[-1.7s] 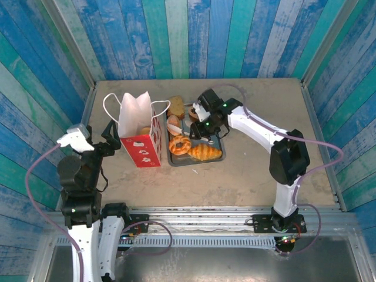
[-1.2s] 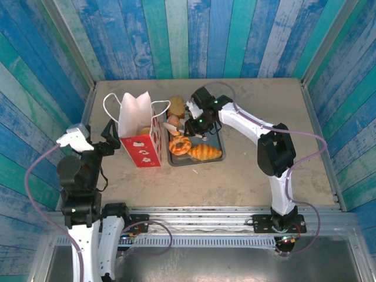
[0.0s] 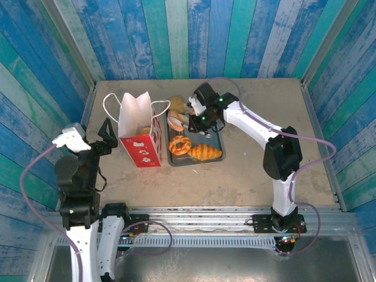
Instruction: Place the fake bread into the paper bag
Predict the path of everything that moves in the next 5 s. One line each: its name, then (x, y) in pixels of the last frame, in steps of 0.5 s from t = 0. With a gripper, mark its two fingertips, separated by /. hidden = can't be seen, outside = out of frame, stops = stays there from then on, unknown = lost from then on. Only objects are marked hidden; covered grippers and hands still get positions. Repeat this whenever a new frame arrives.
sesame bun: (175, 120) (180, 107) (172, 102) (155, 102) (138, 101) (135, 106) (135, 111) (137, 119) (145, 132) stops
white-tipped tongs: (189, 126) (197, 118) (192, 116) (179, 117) (166, 118) (160, 122) (158, 124) (157, 127) (160, 126) (185, 119) (210, 112)
robot's left gripper: (85, 125)/(108, 119) (85, 127)/(107, 120) (89, 129)/(110, 120) (99, 131)/(119, 123) (109, 132)/(129, 124) (110, 129)/(126, 122) (113, 127)/(121, 123) (113, 127)/(120, 124) (113, 128)/(120, 125) (110, 126)/(122, 122) (99, 126)/(121, 121)
robot's right gripper: (189, 130)/(196, 128) (198, 124)/(204, 121) (209, 113)/(216, 110) (198, 110)/(205, 105) (167, 126)/(174, 119) (160, 129)/(167, 122) (158, 134)/(165, 127) (158, 137)/(167, 128) (159, 136)/(168, 126) (169, 121)/(179, 112) (206, 105)/(218, 99)

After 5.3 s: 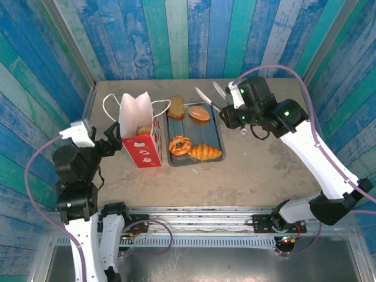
oval bread roll: (199, 113) (199, 113) (199, 113) (199, 113) (199, 113) (199, 112) (199, 111) (200, 108) (205, 99) (208, 96) (194, 88)
white-tipped tongs: (223, 108) (222, 115) (222, 121) (217, 121) (213, 119) (212, 118) (213, 117) (214, 115) (220, 112) (223, 111) (211, 106)
robot's left gripper: (96, 127)/(118, 123) (94, 127)/(116, 123) (92, 127)/(115, 123) (91, 126)/(113, 121) (89, 127)/(111, 121) (88, 127)/(111, 120) (89, 127)/(111, 121) (89, 127)/(111, 121) (85, 131)/(107, 123) (86, 133)/(107, 124) (97, 132)/(117, 122)
robot's right gripper: (220, 115)/(232, 110) (224, 132)/(234, 124) (227, 129)/(236, 120) (220, 128)/(228, 118) (215, 126)/(223, 116) (214, 126)/(221, 117) (217, 124)/(222, 117) (217, 121)/(223, 116) (221, 116)/(227, 112) (223, 119)/(230, 116) (216, 112)/(224, 110)

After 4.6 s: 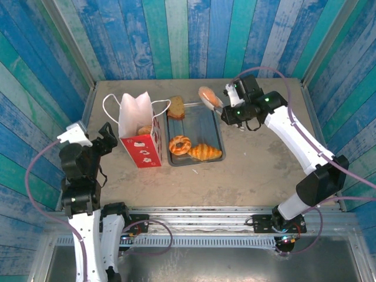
oval bread roll: (209, 96) (190, 86) (169, 80) (143, 90) (136, 99) (140, 105) (144, 110) (142, 122) (143, 119) stops
white-tipped tongs: (223, 112) (208, 104) (191, 100) (167, 108) (159, 114) (161, 117) (164, 119) (162, 119) (167, 114) (198, 108) (222, 107)
robot's left gripper: (88, 133)/(108, 124) (100, 131)/(119, 122) (107, 129)/(124, 120) (112, 124)/(124, 118) (113, 124)/(123, 118) (111, 124)/(121, 118) (111, 124)/(120, 118) (111, 124)/(121, 118) (112, 124)/(125, 118) (111, 125)/(126, 118) (108, 127)/(126, 121)
robot's right gripper: (222, 118)/(229, 116) (213, 110)/(221, 108) (190, 109)/(198, 105) (164, 117)/(172, 113) (158, 123)/(165, 119) (162, 127)/(168, 122) (166, 127)/(174, 120) (163, 127)/(173, 118) (161, 122)/(171, 113) (182, 112)/(193, 103) (224, 117)/(235, 114)

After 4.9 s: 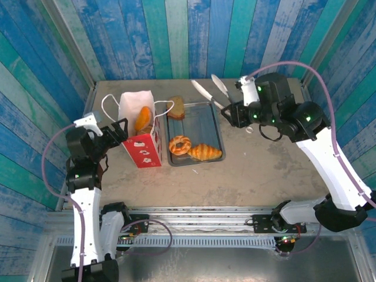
ring-shaped bread: (180, 145) (180, 145) (180, 145) (180, 145) (180, 145) (181, 144) (182, 141) (187, 131) (192, 118) (189, 101) (175, 85)
white-tipped tongs: (223, 103) (216, 121) (209, 138) (203, 139) (202, 141) (202, 140) (205, 137) (211, 131) (219, 123) (218, 111) (206, 97)
robot's left gripper: (109, 127)/(126, 120) (107, 127)/(126, 123) (107, 128)/(126, 124) (107, 129)/(126, 125) (106, 129)/(126, 125) (106, 129)/(126, 125) (105, 130)/(124, 125) (102, 131)/(120, 122) (107, 131)/(123, 120) (109, 130)/(122, 120) (111, 128)/(122, 121)
robot's right gripper: (221, 112)/(233, 107) (216, 135)/(226, 132) (209, 143)/(218, 141) (203, 144)/(211, 141) (202, 145)/(210, 142) (201, 147)/(207, 144) (204, 141)/(210, 139) (211, 136)/(217, 133) (219, 129)/(225, 127) (220, 115)/(227, 112) (212, 95)/(218, 92)

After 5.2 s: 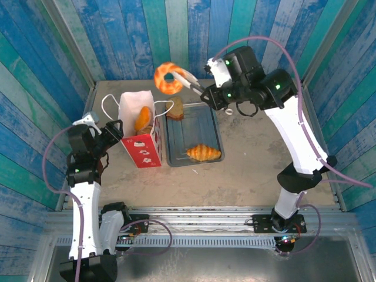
ring-shaped bread: (169, 78) (146, 91) (137, 104) (141, 116) (141, 127) (141, 131) stops
white-tipped tongs: (201, 91) (177, 101) (167, 109) (167, 116) (164, 120) (179, 113) (200, 102) (219, 98) (223, 118) (221, 134) (220, 147)
robot's right gripper: (202, 98)/(208, 94) (176, 106)/(182, 102) (168, 115)/(174, 110) (169, 124)/(174, 118) (166, 129)/(172, 122) (168, 123)/(176, 115) (190, 100)/(199, 94) (220, 102)/(229, 99) (222, 121)/(230, 118) (223, 142)/(229, 136) (225, 152)/(229, 143)

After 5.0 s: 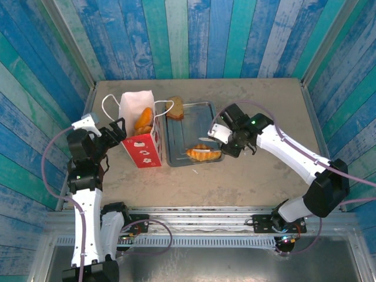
croissant: (203, 153) (203, 153) (203, 152) (203, 152) (203, 150) (202, 132) (198, 106) (183, 84) (149, 85) (131, 93) (135, 102)
white-tipped tongs: (220, 147) (219, 149) (218, 152) (218, 152) (218, 150) (220, 138) (219, 120) (207, 105) (173, 106) (153, 112) (155, 118)
robot's left gripper: (106, 127)/(123, 119) (106, 127)/(123, 120) (105, 128)/(123, 120) (105, 128)/(123, 120) (105, 128)/(123, 120) (102, 127)/(120, 119) (102, 127)/(119, 117) (110, 127)/(123, 117) stops
robot's right gripper: (224, 152)/(228, 144) (222, 155)/(226, 144) (222, 158)/(226, 147) (222, 159)/(226, 148) (223, 157)/(226, 149) (223, 147)/(227, 140) (225, 127)/(231, 121) (216, 109)/(222, 105) (170, 110)/(176, 106) (152, 118)/(158, 114) (156, 127)/(162, 122)

